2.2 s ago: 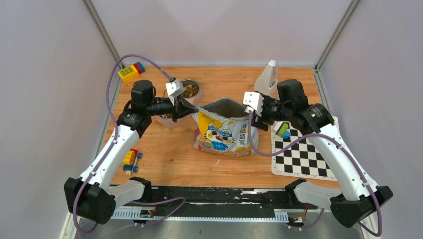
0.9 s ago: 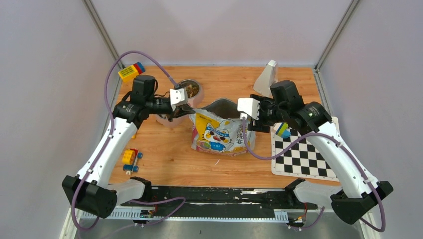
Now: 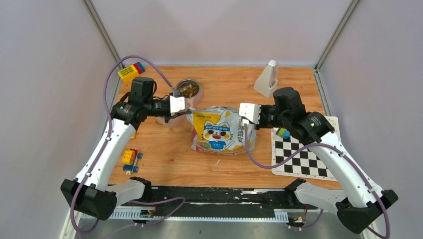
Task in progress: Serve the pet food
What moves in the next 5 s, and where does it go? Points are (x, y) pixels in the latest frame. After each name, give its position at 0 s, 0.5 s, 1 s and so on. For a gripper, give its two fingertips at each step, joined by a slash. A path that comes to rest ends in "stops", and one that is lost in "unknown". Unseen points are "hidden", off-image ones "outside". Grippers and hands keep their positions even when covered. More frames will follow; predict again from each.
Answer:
robot's left gripper: (190, 111)/(190, 111) (189, 113)/(189, 113) (190, 113)/(190, 113) (190, 112)/(190, 112) (189, 114)/(189, 114) (188, 119)/(188, 119) (187, 119)/(187, 119) (187, 120)/(187, 120) stops
robot's right gripper: (253, 115)/(253, 114) (254, 115)/(255, 109) (246, 115)/(247, 100) (245, 113)/(245, 111) (245, 116)/(245, 114) (246, 121)/(246, 112) (242, 115)/(242, 113) (242, 121)/(242, 105) (238, 116)/(238, 110) (240, 123)/(240, 113) (239, 118)/(239, 117)

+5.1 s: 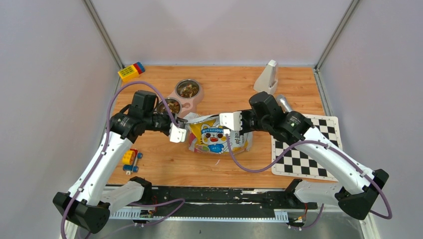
robot's left gripper: (187, 123)/(187, 123) (187, 123)/(187, 123) (188, 123)/(188, 123) (188, 123)/(188, 123) (188, 124)/(188, 124) (188, 124)/(188, 124) (188, 124)/(188, 124) (191, 113)/(187, 132) (200, 119)/(198, 128) (201, 120)/(201, 120) (209, 109)/(209, 122)
robot's right gripper: (239, 118)/(239, 117) (247, 120)/(247, 110) (253, 124)/(253, 115) (252, 118)/(252, 117) (245, 122)/(244, 113) (243, 118)/(243, 117) (232, 119)/(232, 116) (234, 118)/(234, 118) (235, 120)/(235, 119) stops

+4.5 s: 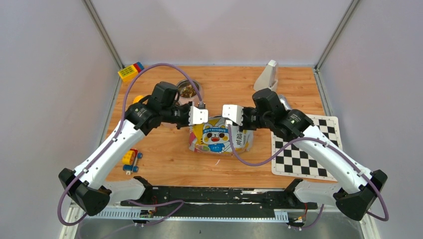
robot's left gripper: (201, 119)/(201, 120) (210, 110)/(210, 121) (211, 119)/(211, 119) (219, 116)/(219, 124) (221, 121)/(221, 121) (222, 113)/(221, 128) (226, 121)/(225, 128) (226, 124)/(226, 124) (226, 118)/(226, 127) (233, 117)/(233, 129) (239, 121)/(239, 130)
robot's right gripper: (236, 120)/(236, 119) (235, 121)/(235, 121) (235, 121)/(235, 120) (235, 121)/(236, 121) (235, 121)/(235, 120) (237, 126)/(239, 113) (240, 131)/(241, 118) (240, 121)/(240, 120) (239, 125)/(240, 113) (250, 122)/(255, 106) (257, 129)/(262, 114)

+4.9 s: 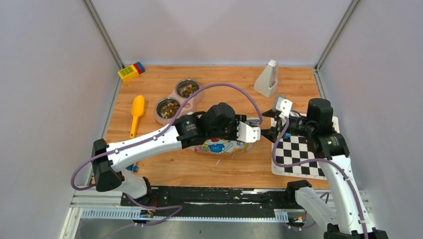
robot's left gripper: (239, 121)/(239, 130) (238, 121)/(238, 121) (236, 112)/(238, 128) (210, 93)/(217, 111) (207, 97)/(211, 118) (209, 96)/(214, 114) (206, 94)/(213, 112) (206, 93)/(212, 111) (203, 91)/(210, 109) (199, 89)/(207, 107) (199, 89)/(206, 107)
robot's right gripper: (255, 130)/(261, 115) (266, 125)/(273, 110) (263, 132)/(270, 112) (255, 132)/(257, 112) (241, 127)/(241, 111) (242, 130)/(242, 116) (241, 122)/(241, 118) (241, 118)/(241, 118) (237, 125)/(236, 115) (233, 120)/(232, 116) (231, 121)/(231, 117)

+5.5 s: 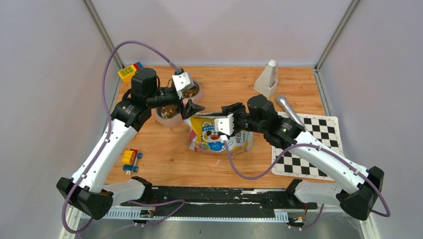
robot's left gripper: (197, 88)/(204, 107) (198, 91)/(204, 111) (198, 105)/(199, 127) (201, 109)/(200, 131) (204, 116)/(203, 125) (206, 118)/(206, 118) stops
robot's right gripper: (221, 120)/(221, 109) (220, 119)/(220, 118) (219, 122)/(219, 112) (216, 123)/(215, 114) (215, 118)/(215, 117) (215, 117)/(215, 117) (209, 122)/(209, 112) (209, 117)/(209, 116) (214, 120)/(214, 118) (218, 121)/(219, 112) (222, 117)/(222, 114)

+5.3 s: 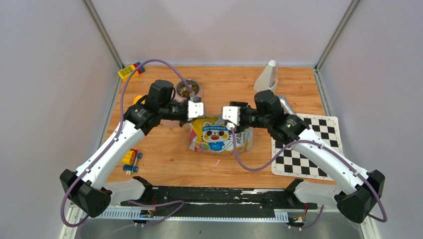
robot's right gripper: (225, 122)/(225, 109) (228, 117)/(228, 116) (238, 122)/(240, 105) (235, 115)/(235, 114) (235, 120)/(237, 105) (242, 115)/(243, 109) (244, 117)/(246, 105) (251, 117)/(252, 113) (250, 118)/(252, 107) (235, 121)/(235, 111) (235, 114)/(235, 113)

